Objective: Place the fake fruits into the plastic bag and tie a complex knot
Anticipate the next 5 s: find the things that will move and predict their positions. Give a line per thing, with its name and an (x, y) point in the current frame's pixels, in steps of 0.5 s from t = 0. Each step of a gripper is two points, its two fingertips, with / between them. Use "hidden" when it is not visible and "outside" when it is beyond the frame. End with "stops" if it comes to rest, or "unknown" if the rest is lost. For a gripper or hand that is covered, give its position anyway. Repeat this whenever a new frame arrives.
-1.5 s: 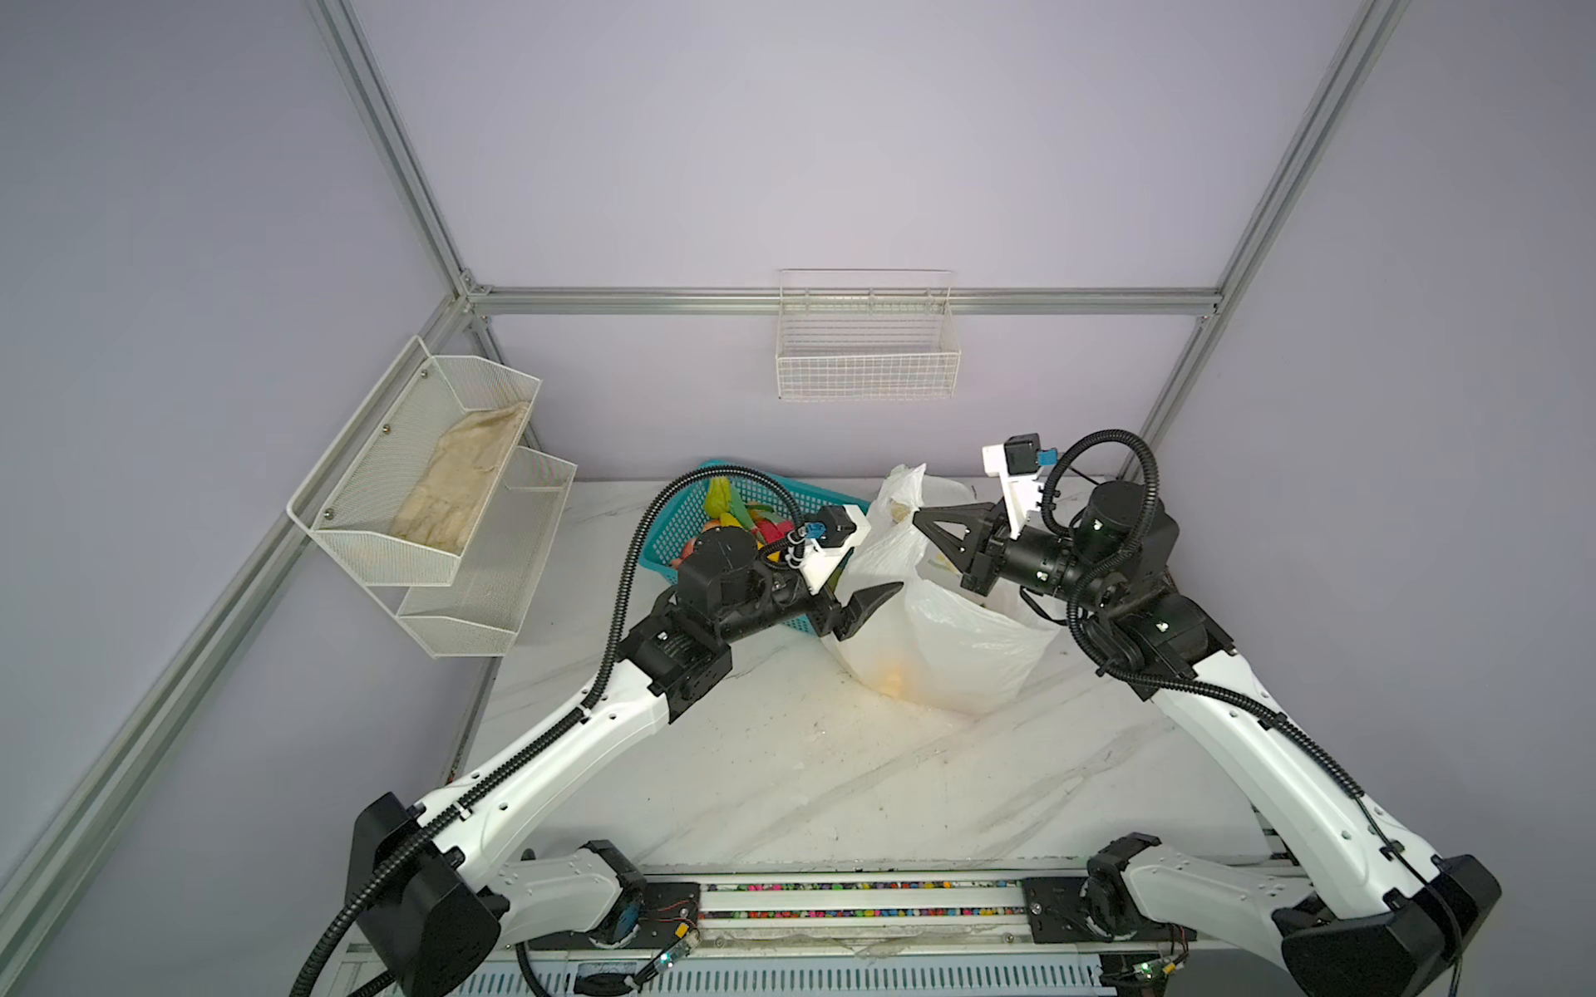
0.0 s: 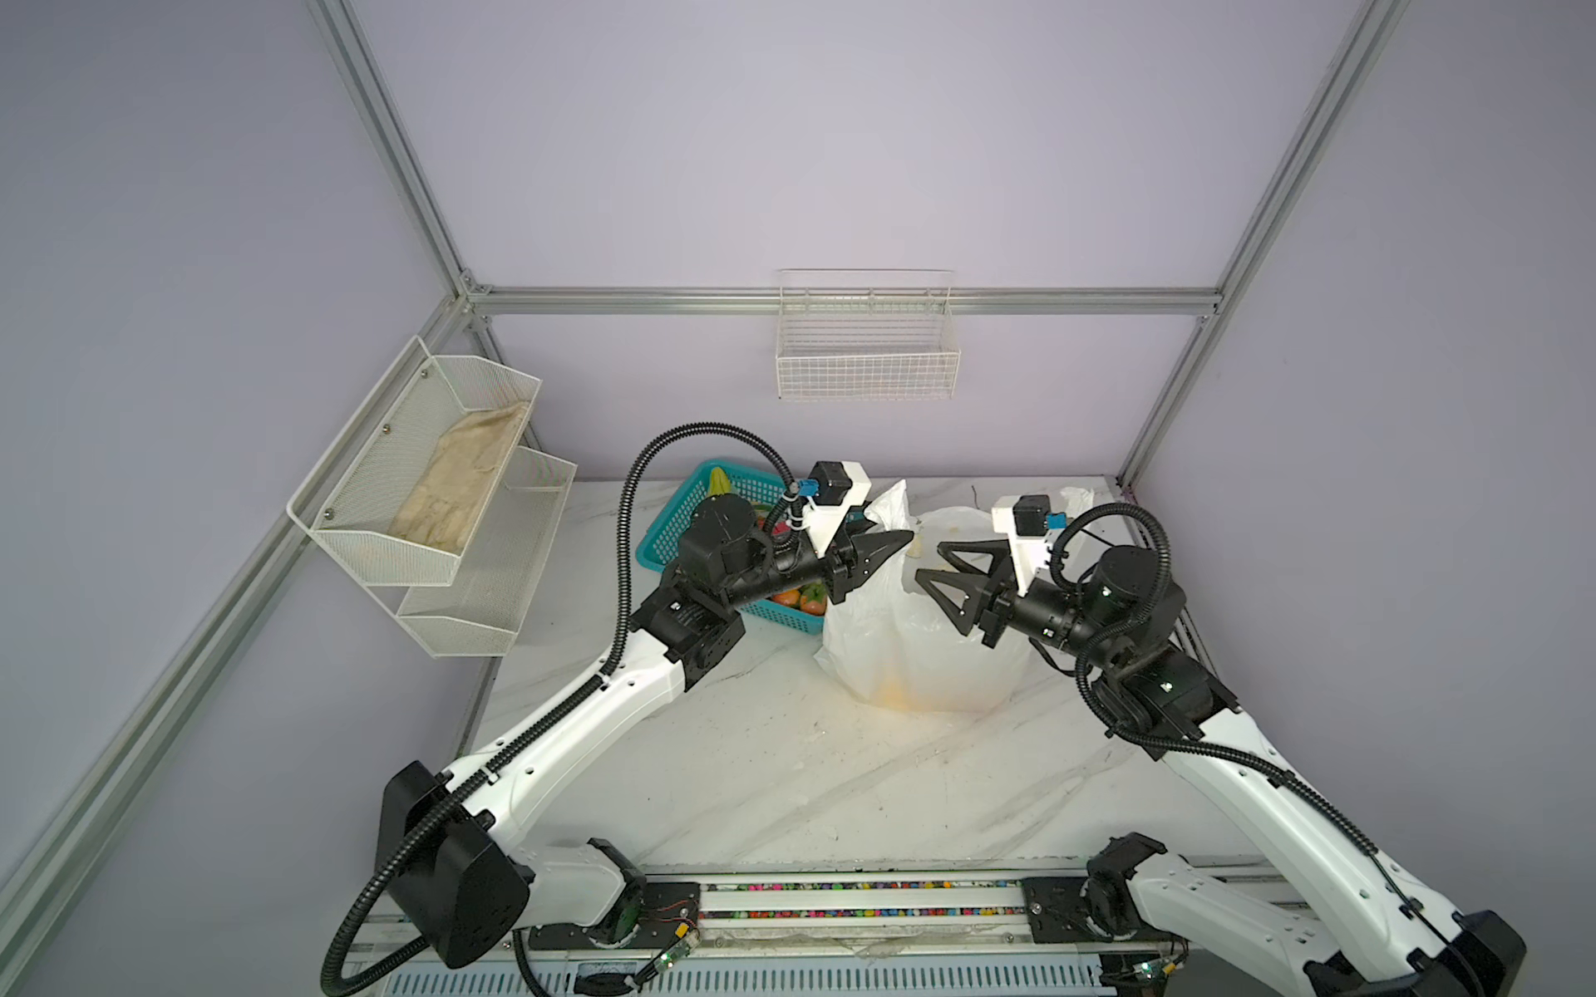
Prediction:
white plastic bag: (928, 613) (923, 618) (919, 622) (914, 626) (911, 628) (907, 626) (901, 623) (894, 621) (887, 621) (877, 623) (871, 623)
robot's left gripper: (897, 509)/(911, 533) (892, 508)/(895, 511) (886, 513)/(887, 515) (850, 514)/(869, 535) (877, 545)/(892, 570) (888, 536)/(889, 537) (860, 505)/(861, 506) (855, 498)/(856, 499) (847, 502)/(848, 502) (830, 496)/(831, 496) (819, 493)/(820, 494)
robot's right gripper: (917, 573)/(937, 549) (892, 577)/(929, 529) (854, 575)/(876, 527) (850, 601)/(850, 601) (851, 616)/(851, 616) (853, 615)/(856, 606) (834, 608)/(870, 563) (789, 585)/(851, 557) (802, 553)/(839, 545) (805, 587)/(834, 573) (819, 591)/(877, 543)

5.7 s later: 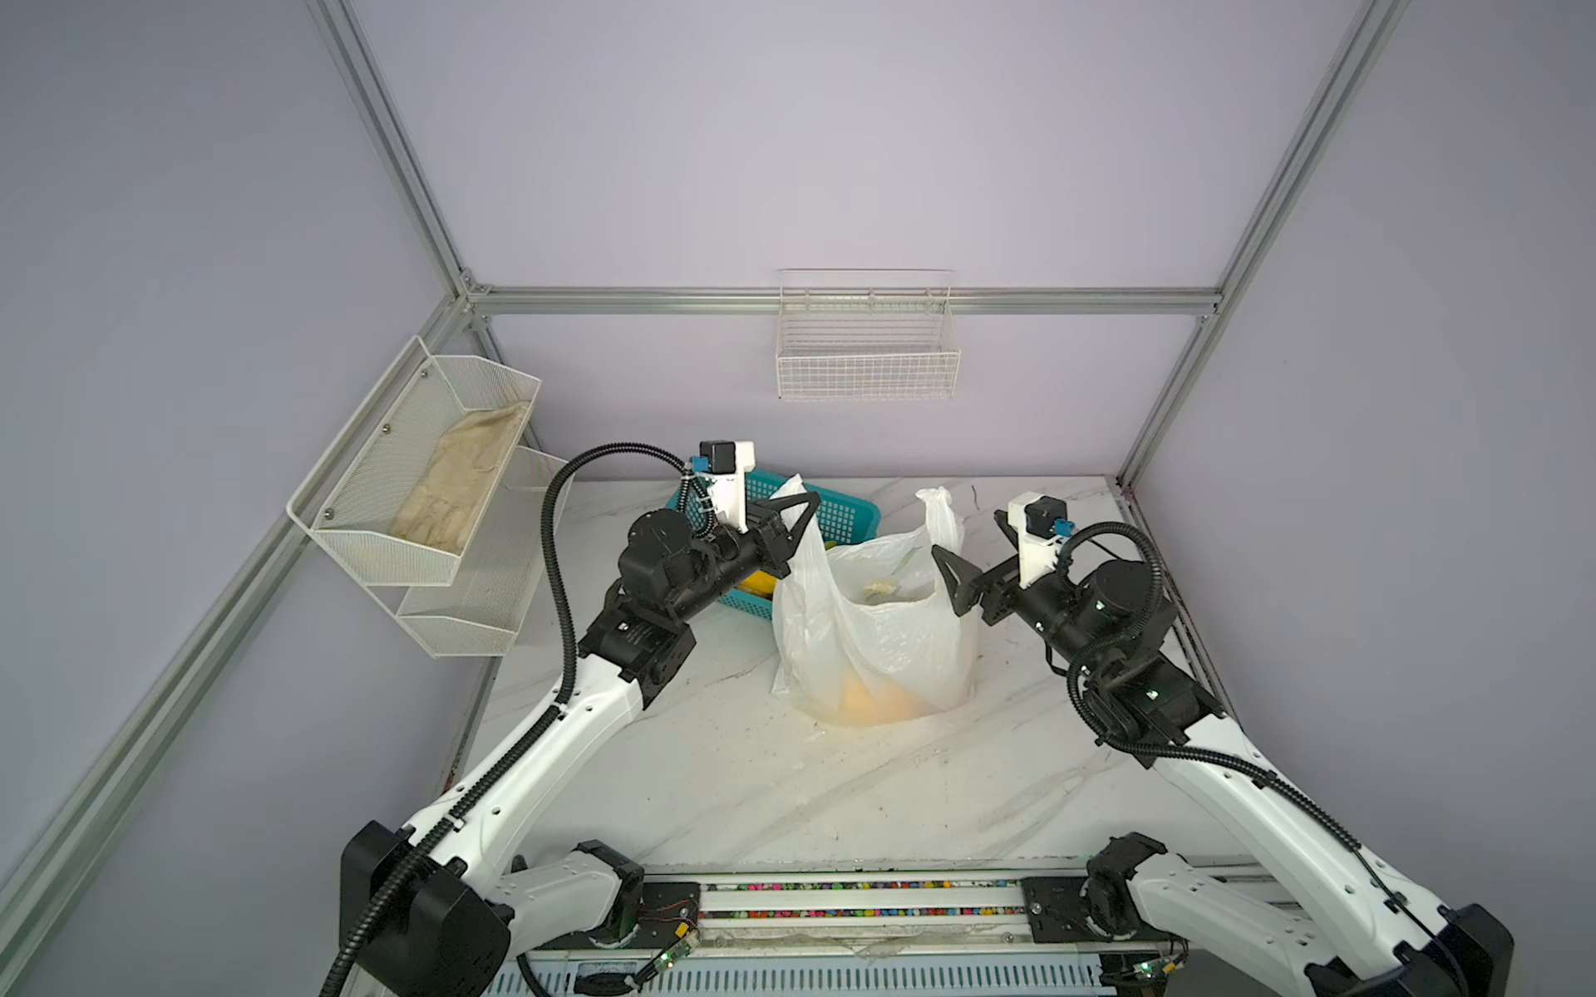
robot's left gripper: (816, 497)/(817, 497) (815, 498)/(816, 498) (836, 514)/(837, 515) (859, 504)/(859, 505) (837, 494)/(859, 533) (766, 482)/(807, 540) (793, 500)/(818, 552) (815, 526)/(818, 533) (870, 570)/(871, 571) (879, 559)/(879, 561) (882, 550)/(882, 551)
robot's right gripper: (937, 547)/(994, 515) (918, 541)/(954, 504) (915, 519)/(919, 511) (924, 523)/(924, 523) (930, 518)/(930, 517) (929, 521)/(929, 520) (930, 520)/(930, 520) (930, 520)/(931, 520) (921, 513)/(921, 513) (914, 531)/(919, 521) (920, 553)/(935, 519)

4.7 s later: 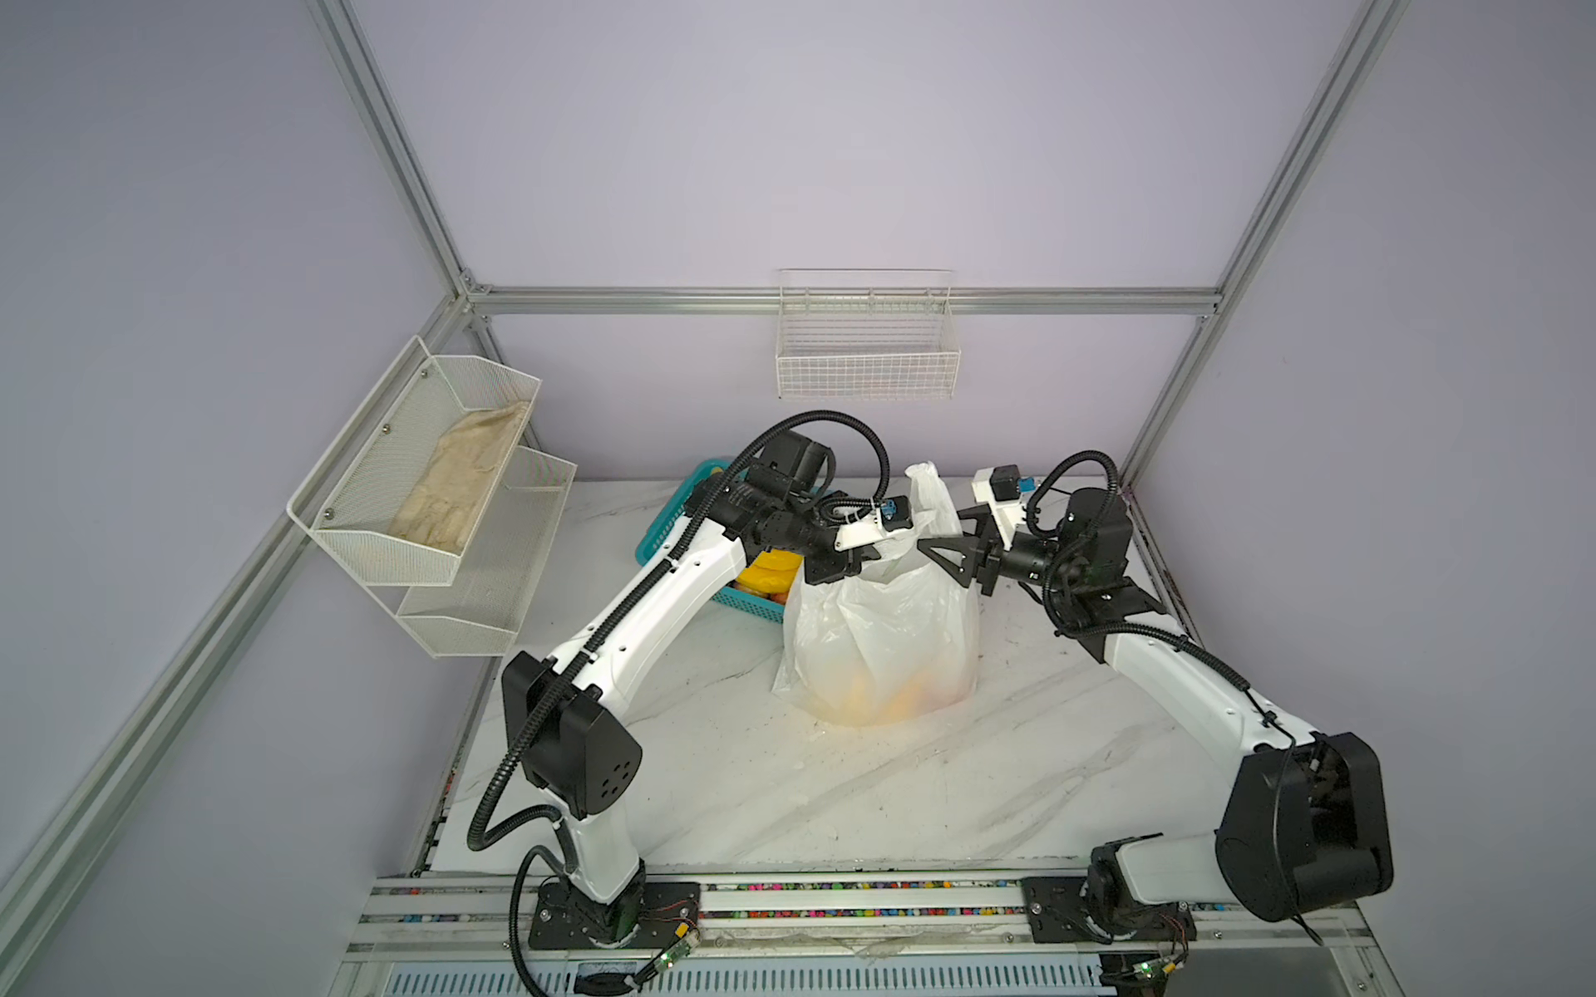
robot's left gripper: (879, 555)/(879, 557) (886, 548)/(886, 550) (896, 551)/(896, 552) (891, 530)/(891, 558) (892, 472)/(901, 523) (921, 507)/(921, 508) (908, 507)/(908, 508) (897, 537)/(897, 539) (892, 557)/(893, 559) stops

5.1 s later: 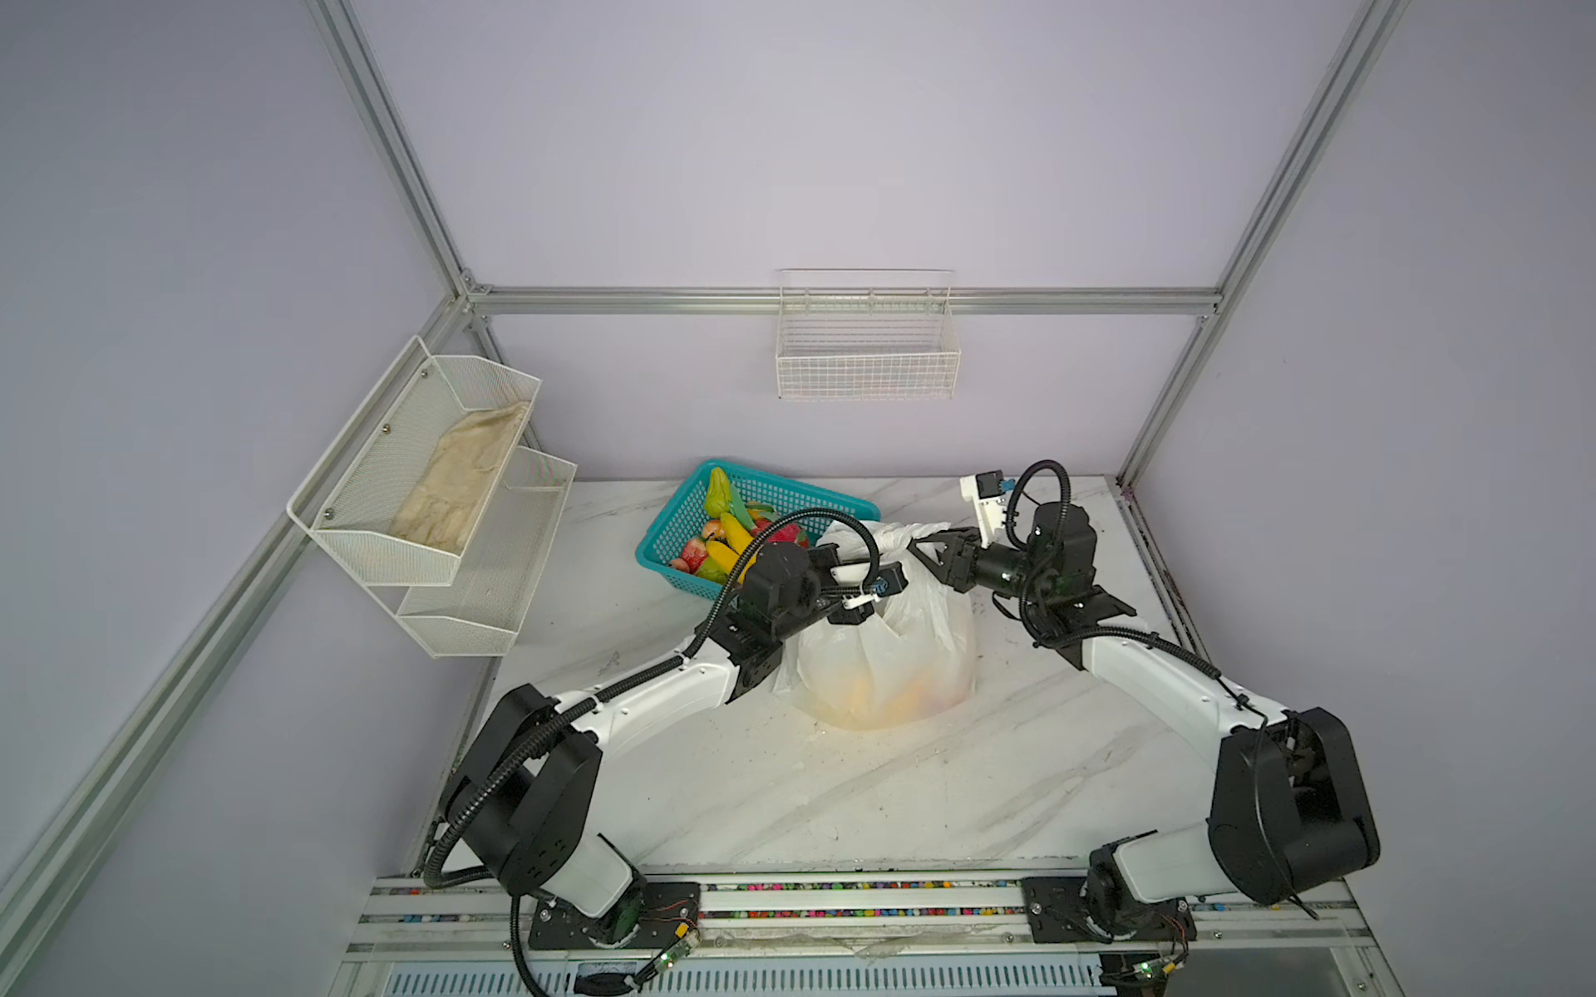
robot's left gripper: (887, 556)/(888, 558) (886, 558)/(887, 560) (886, 560)/(887, 562) (880, 564)/(883, 576) (864, 582)/(871, 620) (855, 507)/(875, 557) (874, 529)/(887, 561) (881, 552)/(884, 560) stops
robot's right gripper: (907, 541)/(915, 537) (906, 541)/(921, 533) (895, 545)/(913, 539) (899, 537)/(899, 537) (899, 542)/(899, 542) (899, 547)/(899, 546) (902, 543)/(903, 543) (903, 539)/(903, 539) (899, 555)/(917, 522) (891, 571)/(909, 536) (887, 564)/(893, 552)

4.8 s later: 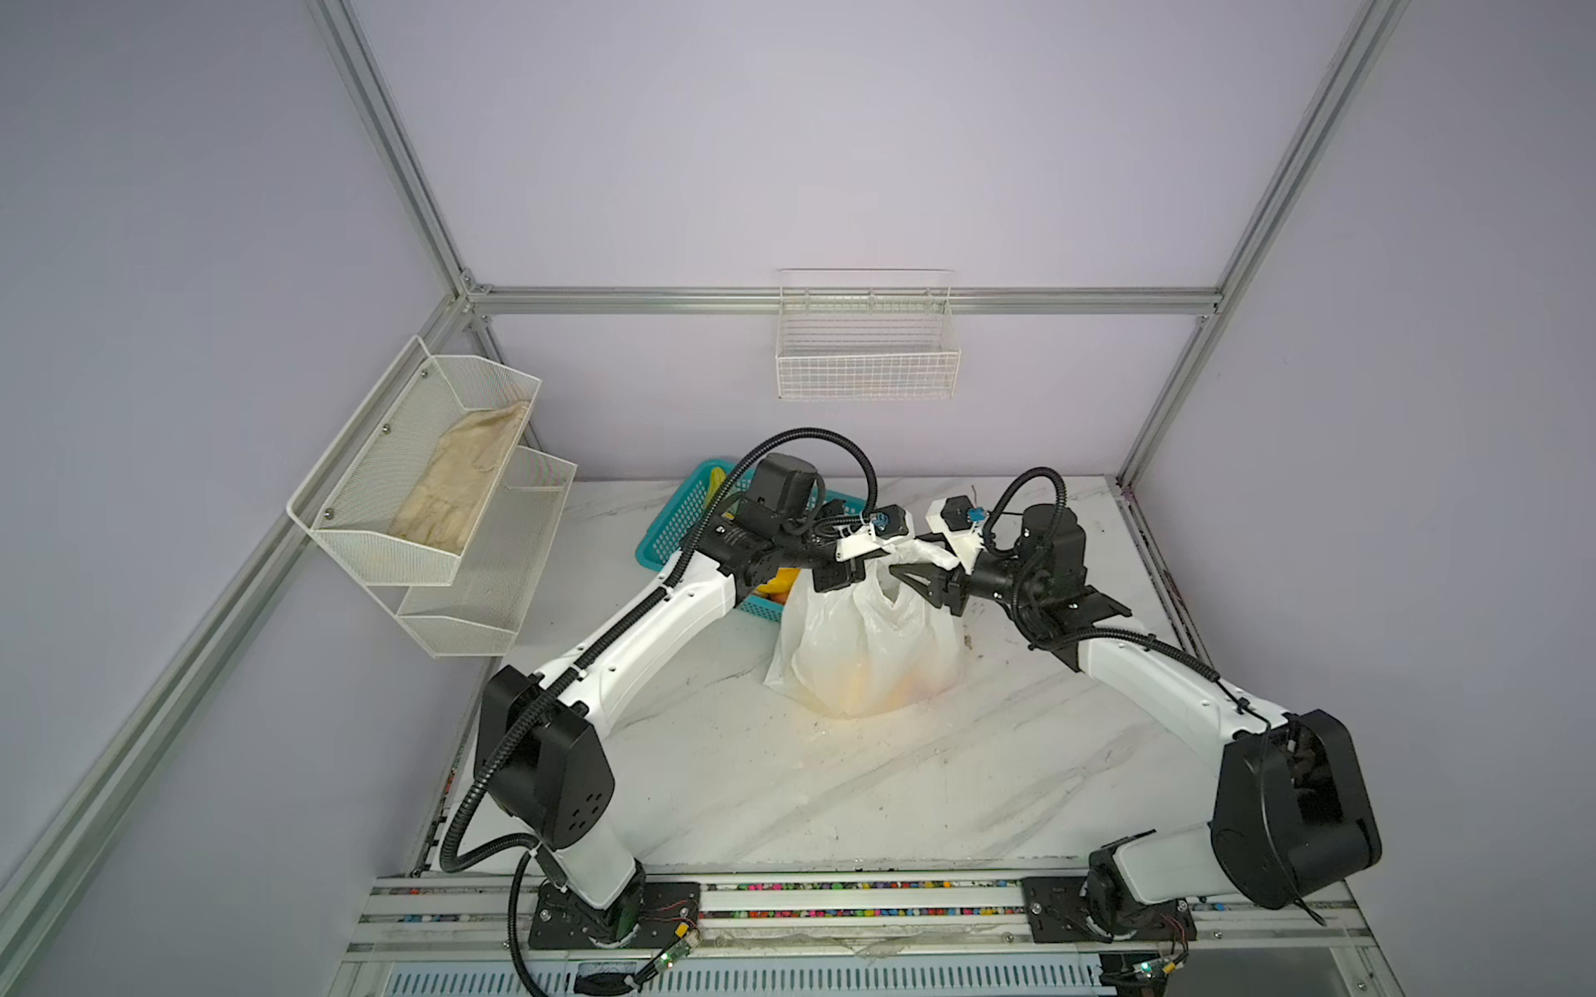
robot's left gripper: (889, 550)/(889, 552) (886, 551)/(887, 557) (869, 555)/(870, 558) (874, 555)/(875, 557) (883, 563)/(883, 564) (895, 574)/(896, 577) (881, 586)/(893, 606) (865, 585)/(883, 611) (858, 589)/(882, 624) (846, 595)/(869, 627) (895, 638)/(903, 656)
robot's right gripper: (890, 569)/(901, 546) (890, 556)/(890, 555) (893, 549)/(894, 549) (895, 545)/(899, 540) (889, 533)/(891, 531) (881, 539)/(881, 538) (875, 552)/(875, 552) (869, 574)/(870, 572) (864, 576)/(864, 575) (884, 568)/(884, 568) (901, 545)/(901, 544)

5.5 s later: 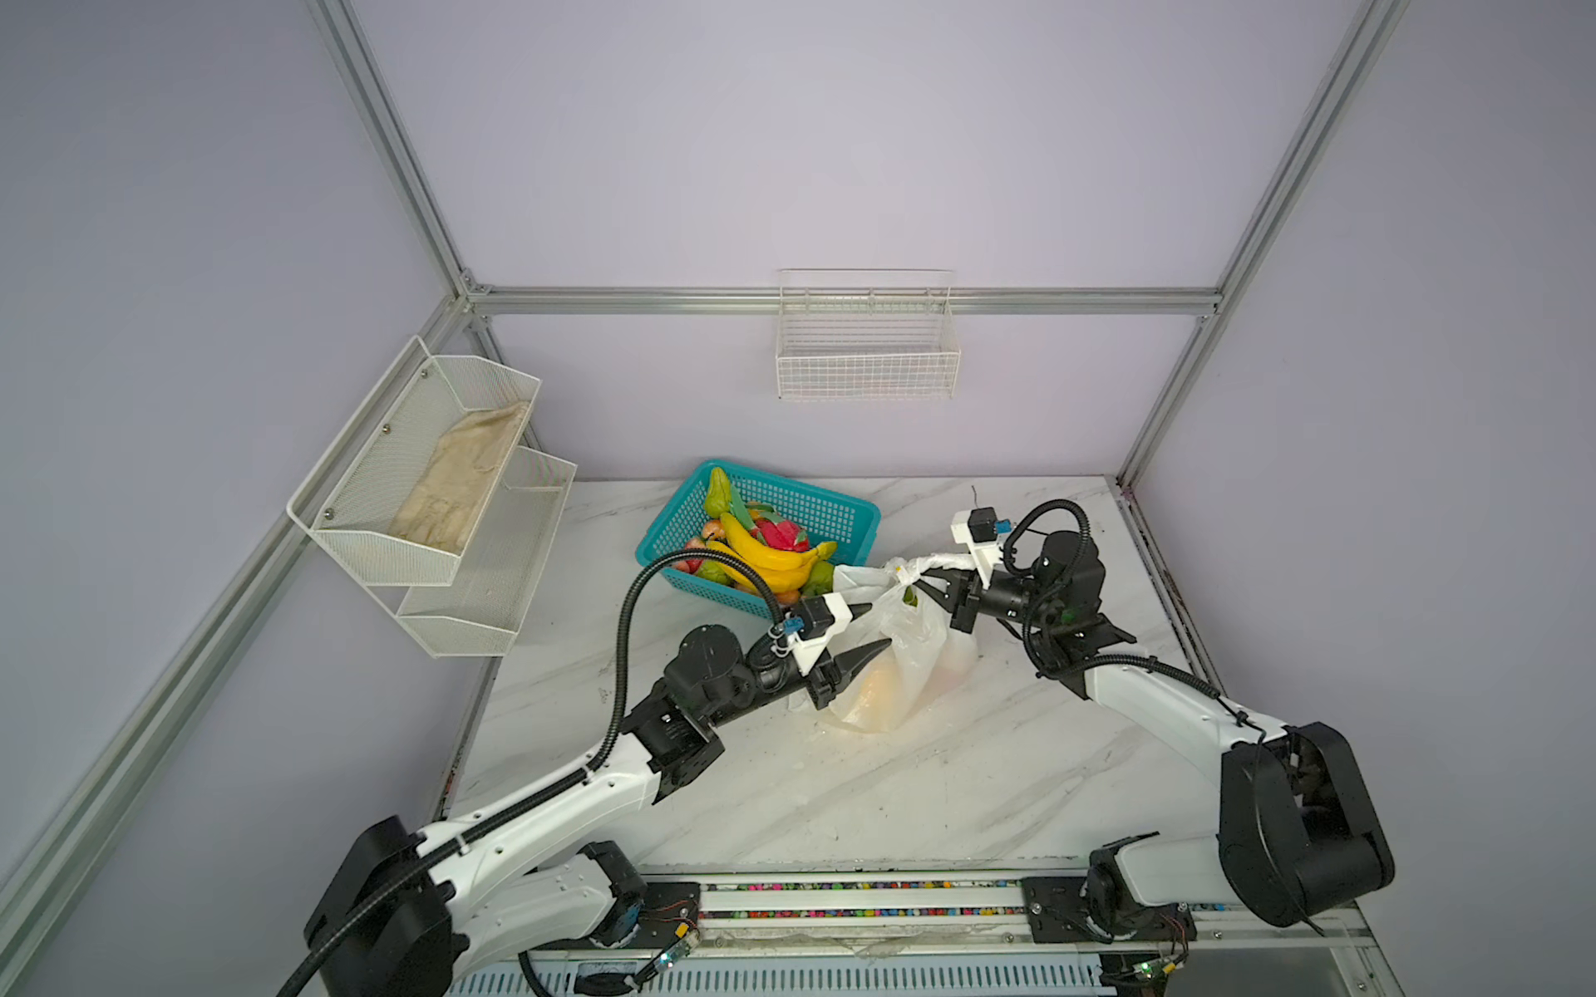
robot's left gripper: (871, 608)/(889, 640) (834, 576)/(842, 588) (873, 597)/(877, 610) (898, 590)/(906, 612) (883, 594)/(894, 617) (889, 595)/(897, 612) (887, 589)/(893, 600) (892, 599)/(893, 601) (882, 590)/(882, 591) stops
robot's right gripper: (904, 572)/(904, 571) (899, 576)/(899, 575) (892, 585)/(893, 585) (901, 588)/(901, 588) (901, 590)/(901, 589) (901, 593)/(901, 593) (901, 597)/(901, 597) (900, 598)/(900, 598) (900, 598)/(901, 591) (916, 588)/(929, 567) (947, 590)/(962, 572)

